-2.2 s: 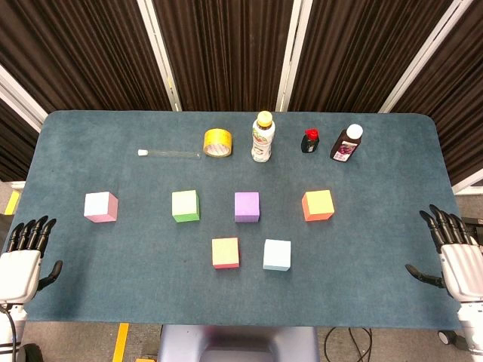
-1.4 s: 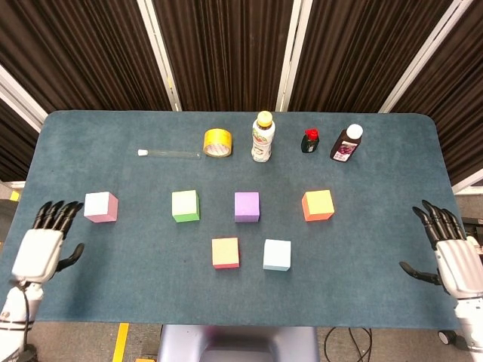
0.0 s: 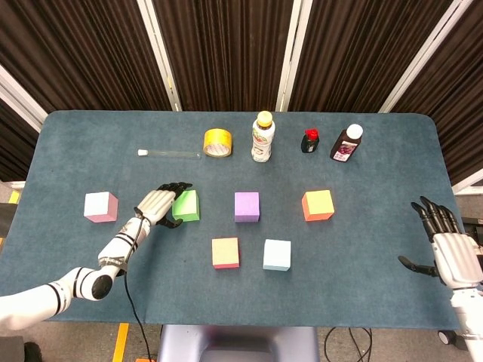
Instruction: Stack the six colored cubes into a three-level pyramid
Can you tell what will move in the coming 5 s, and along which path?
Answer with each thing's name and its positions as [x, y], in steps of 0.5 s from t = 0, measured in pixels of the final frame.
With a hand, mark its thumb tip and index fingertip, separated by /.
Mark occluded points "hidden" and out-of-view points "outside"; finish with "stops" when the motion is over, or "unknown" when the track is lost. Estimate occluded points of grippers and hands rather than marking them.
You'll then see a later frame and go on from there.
green cube: [186, 206] [191, 205] [213, 204] [220, 206] stops
left robot hand: [181, 220]/[192, 185] [188, 217]/[198, 188] [209, 215]/[221, 187] [217, 216]/[229, 189] [219, 216]/[232, 189] [219, 217]/[235, 188] [216, 217]/[232, 183] [183, 214]/[195, 176] [153, 221]/[162, 181] [140, 232]/[148, 192] [141, 234]/[150, 194]
right robot hand: [399, 257]/[412, 203] [402, 258]/[415, 204] [406, 260]/[422, 207] [409, 261]/[425, 207] [411, 262]/[428, 208] [410, 261]/[427, 207] [405, 260]/[419, 206] [360, 246]/[363, 193] [301, 233]/[297, 187] [257, 225]/[252, 189] [248, 219]/[245, 188]

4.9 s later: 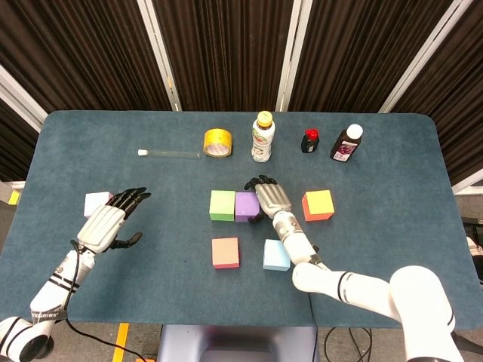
left robot hand: [141, 234]/[150, 194] [143, 234]/[152, 195] [143, 235]/[153, 196] [142, 236]/[152, 198] [143, 237]/[152, 198] [138, 236]/[147, 196] [135, 238]/[144, 198] [132, 237]/[140, 197] [128, 237]/[135, 196] [118, 237]/[121, 194] [108, 239]/[110, 198]
right robot hand: [249, 219]/[245, 188] [246, 218]/[246, 189] [248, 216]/[248, 188] [244, 216]/[244, 188] [244, 218]/[243, 187] [250, 216]/[247, 174] [261, 208]/[259, 167] [258, 211]/[253, 168] [288, 208]/[285, 164] [335, 217]/[334, 179] [323, 217]/[322, 189]

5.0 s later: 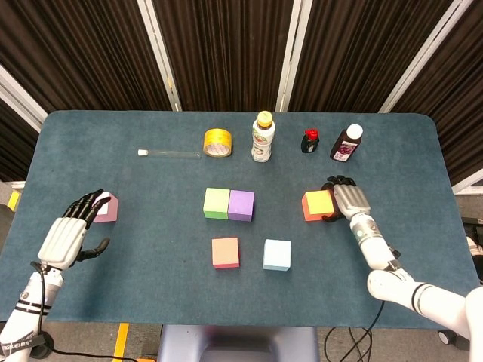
orange cube: [318, 205] [303, 208] [279, 207] [268, 207] [265, 206] stops
left robot hand: [108, 239]/[110, 198] [107, 243]/[110, 203] [107, 245]/[112, 205] [105, 247]/[109, 206] stops
right robot hand: [323, 217]/[322, 189] [307, 220]/[308, 191] [282, 219]/[285, 189] [270, 219]/[273, 190] [267, 219]/[270, 189] [267, 219]/[271, 189] [266, 219]/[270, 190] [265, 219]/[268, 189] [265, 219]/[267, 183] [284, 217]/[284, 172] [287, 210]/[288, 165]

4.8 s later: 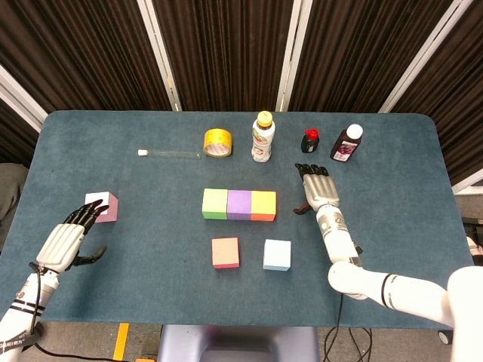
pink cube: [101, 207] [101, 207] [101, 207] [101, 207] [101, 207] [101, 206] [117, 200] [169, 189] [211, 192] [219, 195] [222, 196]
left robot hand: [105, 247]/[108, 207] [103, 248]/[106, 207] [101, 239]/[103, 198] [104, 231]/[106, 193] [104, 225]/[105, 188] [103, 217]/[104, 185] [118, 210]/[121, 183] [169, 200]/[175, 171] [211, 203]/[219, 172] [220, 206]/[226, 169] [225, 208]/[231, 168]
right robot hand: [294, 210]/[296, 164] [277, 210]/[275, 167] [290, 204]/[290, 157] [350, 213]/[358, 156] [365, 219]/[373, 161] [366, 220]/[375, 163] [372, 222]/[384, 166] [382, 226]/[396, 170] [388, 228]/[404, 173] [391, 228]/[406, 173] [393, 227]/[408, 173]

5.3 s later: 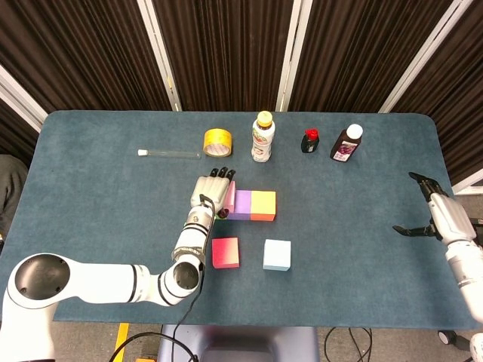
left robot hand: [227, 211]/[234, 171] [224, 212]/[236, 174] [226, 209]/[238, 175] [230, 206]/[240, 175] [232, 207]/[241, 177] [230, 207]/[240, 177] [231, 208]/[241, 177] [231, 210]/[243, 175] [226, 209]/[238, 168] [184, 199]/[194, 156] [138, 214]/[147, 173]
right robot hand: [393, 227]/[410, 173] [394, 228]/[410, 174] [395, 227]/[413, 174] [397, 226]/[416, 173] [399, 226]/[417, 173] [399, 226]/[417, 173] [400, 225]/[418, 173] [400, 225]/[419, 173] [396, 229]/[412, 176] [368, 250]/[373, 198] [328, 269]/[323, 223]

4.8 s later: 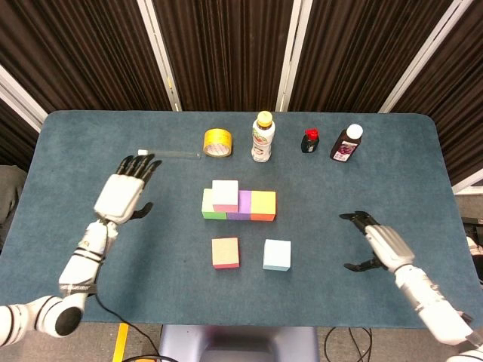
light blue cube: [277, 255] [277, 255] [276, 254] [281, 239] [283, 209] [270, 196] [259, 196] [254, 196] stops
left robot hand: [152, 204]/[161, 161] [118, 229]/[126, 192] [118, 232]/[126, 195] [115, 230]/[122, 192] [110, 228]/[115, 189] [108, 231]/[113, 193] [107, 234]/[112, 195] stops
right robot hand: [345, 265]/[340, 216] [303, 275]/[297, 234] [281, 272]/[280, 235] [281, 254]/[283, 221] [283, 224]/[284, 190] [270, 210]/[270, 178] [260, 209]/[260, 177] [255, 208]/[255, 177] stops

